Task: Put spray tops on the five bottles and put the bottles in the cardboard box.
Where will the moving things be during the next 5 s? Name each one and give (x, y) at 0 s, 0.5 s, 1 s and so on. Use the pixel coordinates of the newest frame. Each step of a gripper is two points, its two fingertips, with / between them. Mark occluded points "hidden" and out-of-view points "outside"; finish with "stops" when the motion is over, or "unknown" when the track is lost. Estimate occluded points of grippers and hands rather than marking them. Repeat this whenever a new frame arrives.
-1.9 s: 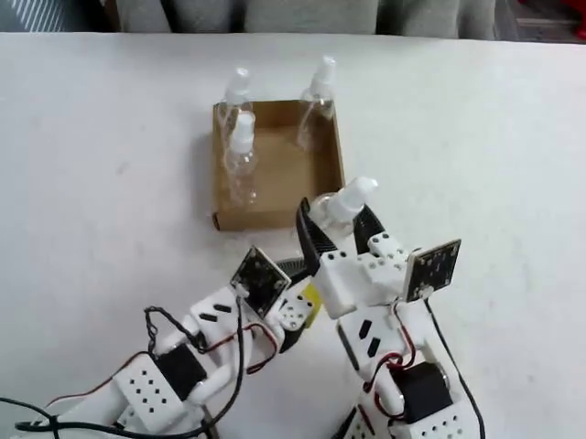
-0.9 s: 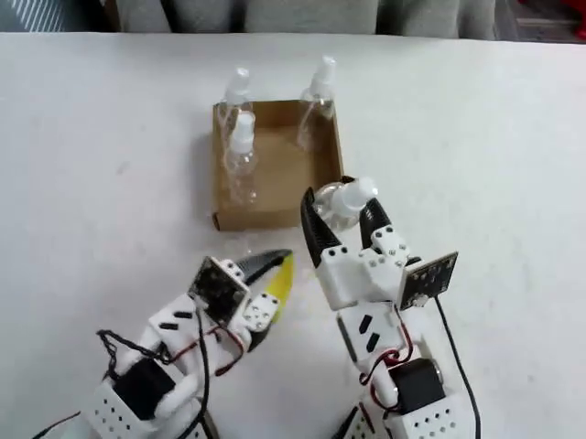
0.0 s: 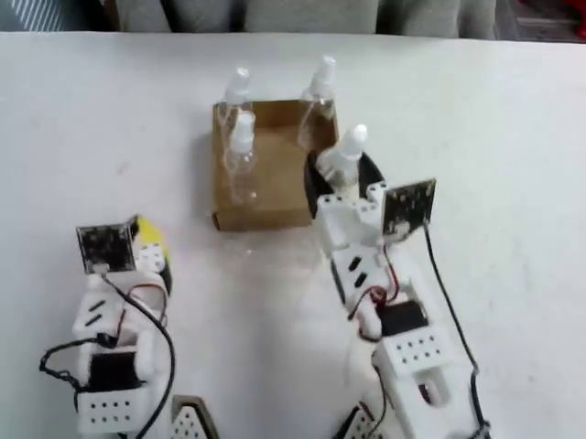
clear bottle with white sprayer: (340, 165) (329, 128) (324, 130) (320, 133) (318, 134) (322, 133) (321, 133) (319, 132) stops
right gripper: (311, 152)/(357, 150) (303, 119)/(347, 116) (300, 118)/(342, 116) (298, 118)/(337, 116) (297, 117)/(334, 116) (301, 118)/(338, 117) (300, 117)/(337, 116) (299, 117)/(335, 115) stops

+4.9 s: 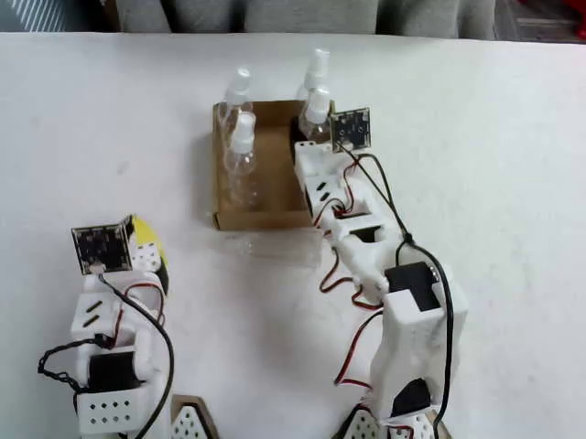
clear bottle with white sprayer: (314, 132) (317, 133) (320, 135) (322, 139) (325, 138) (324, 137) (324, 138) (322, 140) (318, 142) stops
right gripper: (295, 117)/(331, 115) (297, 119)/(335, 118) (299, 125)/(338, 123) (298, 135)/(338, 131) (299, 131)/(342, 128) (299, 132)/(350, 126) (299, 134)/(361, 124) (298, 140)/(362, 126) (296, 144)/(368, 130) (296, 135)/(370, 122) (298, 130)/(372, 119)

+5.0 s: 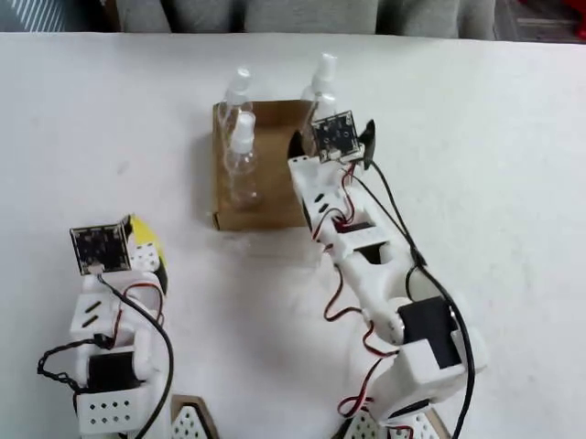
right gripper: (298, 130)/(372, 119) (310, 148)/(382, 135) (322, 167)/(393, 152) (320, 202)/(382, 182) (297, 261)/(340, 232) (282, 240)/(330, 219) (280, 238)/(321, 220) (278, 248)/(308, 223) (272, 265)/(288, 228) (266, 283)/(267, 233) (268, 281)/(266, 233)

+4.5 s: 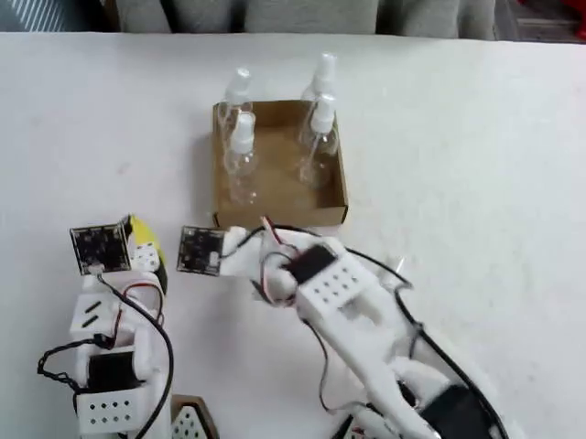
left gripper: (127, 216)/(132, 216) (127, 215)/(132, 215) (127, 215)/(132, 215) (127, 215)/(132, 215) (127, 215)/(132, 215) (127, 215)/(132, 215) (151, 220)/(156, 220) (215, 237)/(220, 240) (295, 259)/(300, 266) (364, 275)/(371, 286) (387, 265)/(401, 284)
right gripper: (266, 283)/(267, 233) (268, 281)/(266, 233) (269, 279)/(264, 233) (270, 275)/(263, 234) (270, 270)/(263, 237) (303, 237)/(321, 212) (401, 244)/(436, 242) outside outside outside outside

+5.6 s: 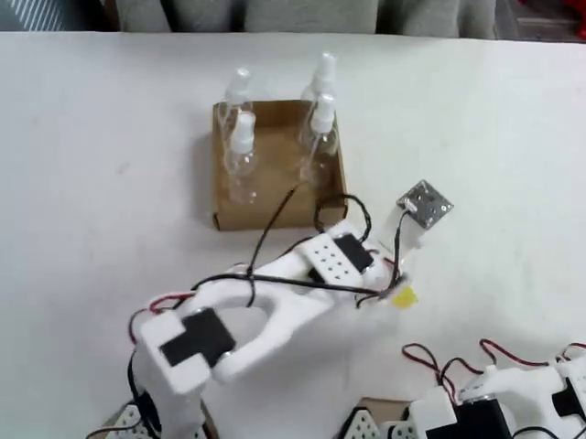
clear plastic bottle: hidden hidden hidden hidden hidden (405, 184) (359, 204) (329, 219) (310, 230) stops
white spray top: hidden hidden hidden hidden hidden (265, 220) (195, 174) (234, 118) (291, 75) (292, 87) (293, 98)
left gripper: (385, 268)/(415, 301) (379, 274)/(415, 299) (381, 278)/(398, 288) (375, 273)/(388, 284) (342, 269)/(355, 282) (266, 221)/(290, 231) (172, 160)/(210, 163) (213, 92)/(256, 97) (274, 40)/(320, 48) (278, 52)/(320, 62) (282, 65)/(320, 75)
right gripper: outside outside outside outside (500, 247)/(540, 255) (398, 174)/(444, 174) (331, 188)/(374, 180) (301, 207)/(342, 196) (283, 220)/(322, 208) stops

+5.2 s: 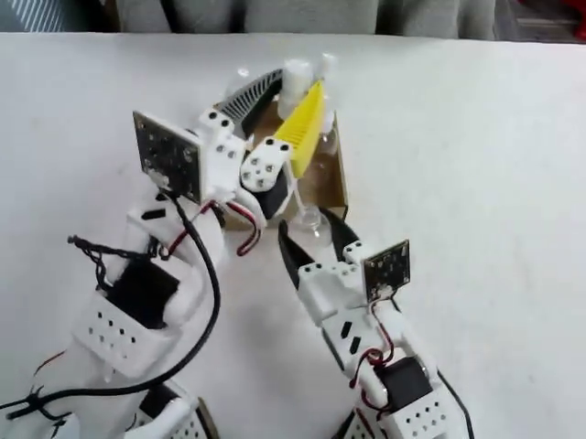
clear plastic bottle: (310, 230) (310, 230) (310, 230) (310, 230) (314, 229) (317, 228) (320, 227) (340, 219) (362, 199) (346, 207) (337, 212)
white spray top: (293, 102) (300, 127) (317, 172) (309, 192) (312, 197) (317, 199) (321, 198) (342, 192) (368, 180) (353, 186) (343, 190)
left gripper: (283, 69)/(320, 80) (293, 98)/(327, 107) (313, 153)/(342, 164) (302, 176)/(331, 187) (305, 181)/(334, 191) (307, 183)/(342, 198) (308, 184)/(351, 208) (275, 208)/(304, 224) (315, 257)/(318, 262) (322, 262)/(326, 267) (327, 265)/(331, 270)
right gripper: (283, 220)/(322, 208) (283, 220)/(322, 208) (283, 220)/(322, 208) (282, 220)/(321, 208) (287, 218)/(327, 208) (291, 215)/(332, 208) (295, 213)/(337, 206) (314, 204)/(358, 198) (330, 188)/(385, 176) (315, 192)/(368, 183) (307, 195)/(358, 187)

